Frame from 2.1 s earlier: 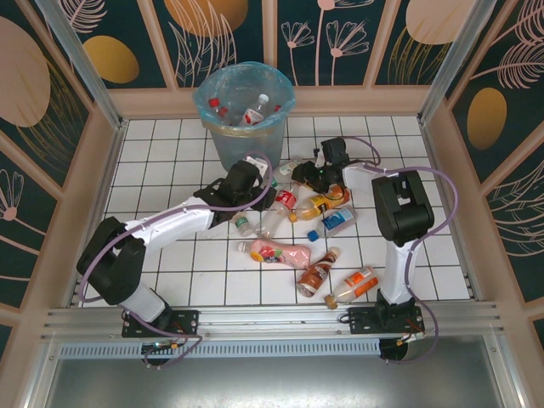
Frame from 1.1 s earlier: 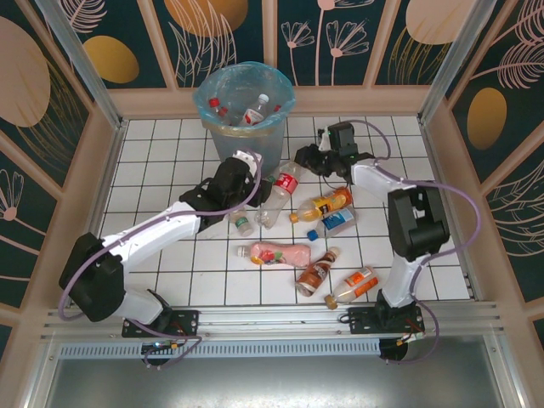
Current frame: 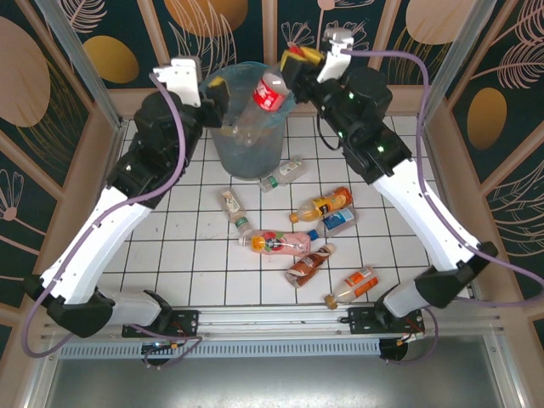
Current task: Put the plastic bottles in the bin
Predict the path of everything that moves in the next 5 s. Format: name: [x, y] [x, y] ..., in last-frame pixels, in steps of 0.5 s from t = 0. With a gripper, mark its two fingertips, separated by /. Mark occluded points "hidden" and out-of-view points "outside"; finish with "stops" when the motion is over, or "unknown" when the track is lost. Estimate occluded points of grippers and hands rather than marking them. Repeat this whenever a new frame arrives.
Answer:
clear bottle with red label: [261, 105] [252, 86] [254, 114] [253, 116] [251, 118] [250, 119] [250, 118] [250, 119] [249, 124] stops
robot's left gripper: [195, 77]/[218, 77] [184, 74]/[208, 74] [186, 95]/[208, 95] [188, 98]/[210, 99] [185, 98]/[208, 99] [183, 98]/[206, 98] [184, 99]/[207, 100] [186, 101]/[209, 101] [186, 101]/[209, 102] [186, 101]/[209, 101] [203, 102]/[224, 105]
robot's right gripper: [288, 51]/[298, 49] [258, 38]/[269, 35] [252, 77]/[260, 74] [250, 91]/[257, 87] [248, 95]/[259, 89] [241, 89]/[251, 84] [238, 76]/[248, 72] [242, 89]/[242, 89] [243, 109]/[244, 109] [238, 92]/[248, 90] [260, 85]/[272, 82]

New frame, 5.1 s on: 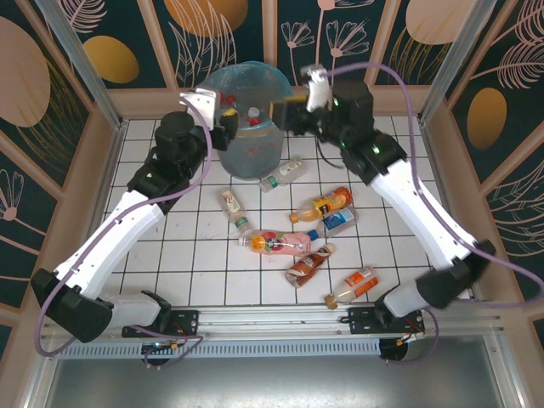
pink fruit drink bottle: [277, 242] [277, 242] [277, 242] [276, 233] [276, 225] [276, 214] [276, 197] [277, 181] [274, 172] [272, 163] [262, 147]
robot's left gripper: [214, 104]/[235, 109] [237, 165]/[254, 167] [214, 195]/[233, 193] [211, 195]/[230, 192] [210, 172]/[231, 170] [224, 137]/[244, 139] [259, 147]/[271, 151] [264, 152]/[272, 156] [260, 155]/[268, 158] [259, 151]/[261, 152] [237, 86]/[243, 86]
robot's right gripper: [272, 102]/[284, 98] [276, 208]/[290, 198] [261, 248]/[271, 230] [266, 253]/[276, 234] [266, 238]/[273, 224] [269, 215]/[278, 200] [272, 199]/[281, 183] [271, 195]/[281, 180] [269, 195]/[279, 180] [269, 192]/[278, 178] [274, 166]/[300, 140]

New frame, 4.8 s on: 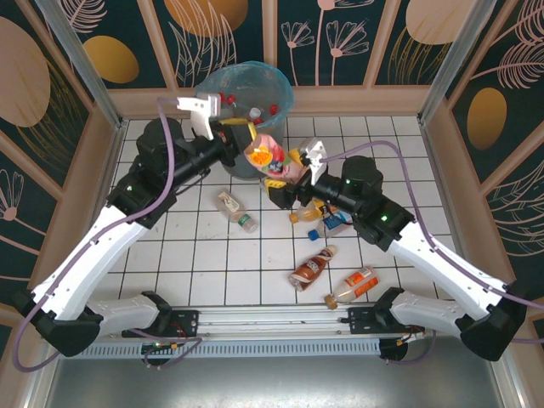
pink fruit drink bottle: [270, 158] [248, 130] [226, 102] [231, 108] [234, 118] [235, 126] stops
robot's left gripper: [248, 120]/[252, 121] [202, 16]/[210, 15] [210, 42]/[218, 43] [229, 67]/[236, 69] [227, 92]/[234, 93] [232, 108]/[238, 109] [220, 81]/[241, 82] [205, 63]/[230, 66] [267, 147]/[284, 158] [282, 190]/[296, 201] [298, 227]/[307, 243]
robot's right gripper: [266, 179]/[288, 153] [286, 156]/[315, 132] [264, 142]/[293, 126] [252, 149]/[281, 139] [256, 155]/[284, 146] [255, 157]/[283, 150] [255, 156]/[283, 149] [274, 153]/[301, 148] [309, 190]/[329, 192] [318, 217]/[337, 223] [326, 205]/[348, 212]

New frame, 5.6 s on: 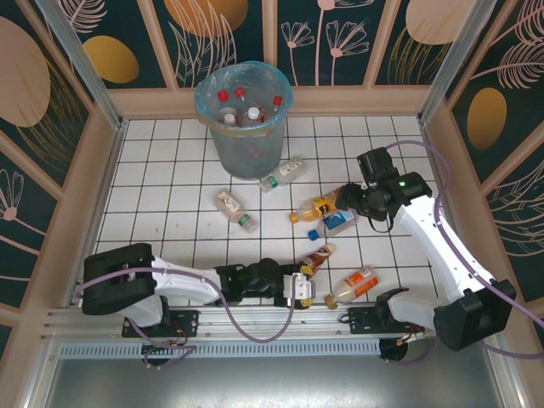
clear bottle with orange label: [354, 286] [354, 286] [354, 286] [355, 287] [356, 286] [351, 263] [338, 210] [291, 110] [250, 87] [238, 111] [235, 118]
robot's left gripper: [314, 277]/[315, 300] [327, 289]/[324, 313] [330, 288]/[328, 312] [339, 290]/[335, 315] [342, 284]/[343, 302] [335, 279]/[337, 292] [315, 215]/[321, 228] [268, 129]/[280, 139] [225, 89]/[237, 93] [220, 93]/[240, 100] [214, 85]/[234, 92]
robot's right gripper: [340, 200]/[363, 206] [340, 203]/[363, 209] [343, 205]/[364, 211] [346, 204]/[367, 209] [347, 206]/[368, 212] [346, 204]/[365, 210] [356, 127]/[368, 133] [350, 120]/[360, 125] [344, 122]/[354, 127] [339, 127]/[349, 132] [327, 137]/[338, 142]

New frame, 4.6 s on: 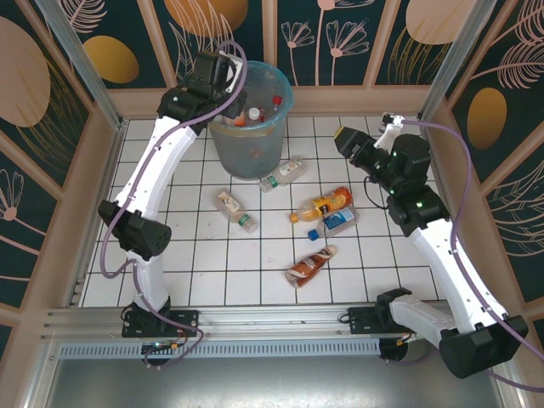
clear bottle with green cap and cream label: [235, 210] [235, 210] [235, 210] [235, 210] [235, 210] [235, 210] [242, 178] [256, 124] [263, 81] [251, 87] [247, 100]
robot's left gripper: [219, 88]/[239, 95] [213, 86]/[233, 92] [213, 111]/[232, 119] [208, 176]/[225, 180] [195, 196]/[213, 194] [163, 199]/[185, 192] [163, 187]/[186, 185] [158, 158]/[186, 165] [169, 160]/[197, 165] [159, 163]/[189, 166] [158, 163]/[188, 166]
robot's right gripper: [338, 128]/[348, 133] [324, 142]/[336, 147] [295, 176]/[313, 176] [271, 201]/[289, 192] [241, 217]/[260, 207] [217, 211]/[239, 200] [221, 212]/[236, 207] [222, 157]/[238, 152] [251, 65]/[269, 61] [238, 82]/[262, 72] [238, 79]/[261, 69]

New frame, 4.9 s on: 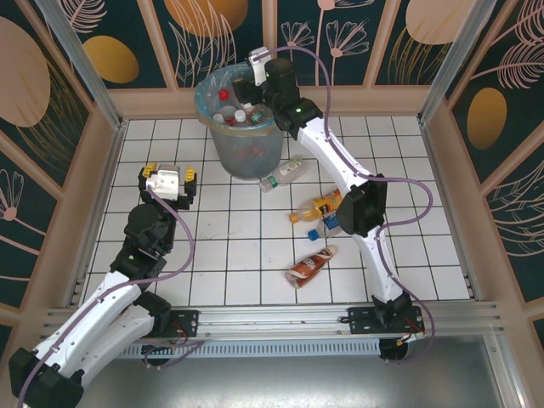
brown coffee bottle: [310, 267] [310, 267] [310, 267] [310, 267] [312, 268] [312, 265] [295, 208] [269, 124] [247, 103] [239, 106] [238, 106]
robot's left gripper: [159, 163]/[188, 166] [163, 163]/[192, 167] [217, 165]/[238, 180] [264, 194]/[280, 210] [257, 201]/[274, 218] [245, 201]/[264, 220] [221, 171]/[249, 187] [208, 88]/[241, 101] [193, 68]/[221, 73] [190, 94]/[216, 94] [180, 91]/[208, 91]
robot's right gripper: [238, 79]/[261, 69] [236, 81]/[258, 73] [297, 143]/[320, 142] [320, 235]/[336, 245] [302, 253]/[322, 267] [301, 264]/[315, 275] [281, 212]/[296, 219] [258, 97]/[276, 96] [237, 94]/[252, 87] [221, 97]/[241, 89] [225, 103]/[241, 100]

